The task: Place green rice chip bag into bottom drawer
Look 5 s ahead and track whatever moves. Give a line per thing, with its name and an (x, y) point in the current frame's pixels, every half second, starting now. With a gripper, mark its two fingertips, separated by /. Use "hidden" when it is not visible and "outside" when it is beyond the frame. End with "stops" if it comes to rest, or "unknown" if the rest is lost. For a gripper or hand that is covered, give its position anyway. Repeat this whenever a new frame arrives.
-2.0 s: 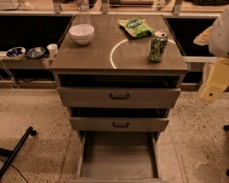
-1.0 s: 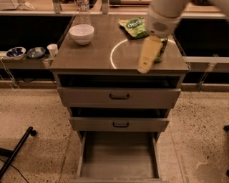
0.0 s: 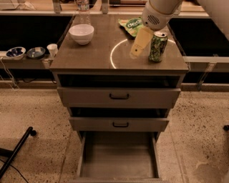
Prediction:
robot gripper: (133, 58)/(143, 30) (129, 40)/(141, 20) (125, 33)/(139, 17) (121, 31)/(137, 17) (118, 30)/(135, 18) (114, 28)/(134, 18) (111, 26)/(133, 19) (112, 29)/(135, 22) (118, 30)/(139, 24) (122, 32)/(141, 25) (127, 35)/(143, 26)

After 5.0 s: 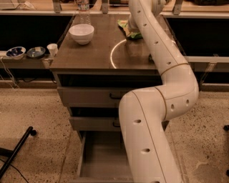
green rice chip bag: (135, 29) (134, 29) (133, 30) (126, 32) (120, 33) (120, 33) (120, 33) (120, 33) (120, 33) (118, 33) (114, 33)
robot gripper: (127, 35)/(143, 26) (128, 32)/(138, 26) (128, 31)/(134, 27) (124, 31)/(127, 30) (122, 29)/(125, 29) (123, 28)/(125, 28) (121, 30)/(124, 30) (108, 33)/(126, 25) (102, 35)/(127, 26) (103, 42)/(124, 30) (105, 43)/(120, 31)

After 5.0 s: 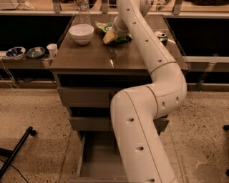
green rice chip bag: (114, 33) (114, 30) (117, 24) (123, 13) (130, 34) (127, 36) (126, 35) (126, 29) (125, 28) (123, 29) (121, 30)
robot gripper: (105, 43)/(120, 31) (111, 39)/(116, 31) (116, 30)/(119, 24) (124, 19)/(126, 12) (132, 38)/(133, 30) (129, 42)/(130, 34) (128, 41)/(129, 34) (130, 39)/(131, 32) (130, 39)/(131, 32) (129, 40)/(132, 34) (129, 41)/(132, 35)

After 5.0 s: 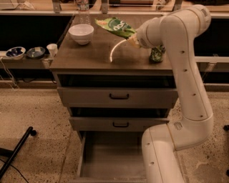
green rice chip bag: (121, 30) (119, 41) (117, 52) (116, 65) (120, 82) (128, 99) (135, 109) (131, 115) (129, 133) (127, 151) (125, 158)
robot gripper: (129, 41)/(132, 35) (129, 52)/(131, 43) (129, 62)/(131, 51) (131, 75)/(132, 61) (136, 90)/(136, 75) (143, 106)/(142, 92) (150, 115)/(148, 103) (148, 117)/(145, 106) (145, 131)/(141, 121) (141, 145)/(137, 137) (137, 152)/(134, 144)

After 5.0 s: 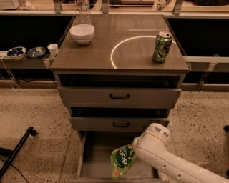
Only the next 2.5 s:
green rice chip bag: (125, 158) (120, 154) (116, 152) (114, 150) (114, 150) (118, 156)
robot gripper: (137, 152)/(134, 144) (131, 149)/(128, 142) (126, 148)/(123, 142) (122, 147)/(120, 141) (122, 148)/(120, 142) (122, 155)/(121, 141)

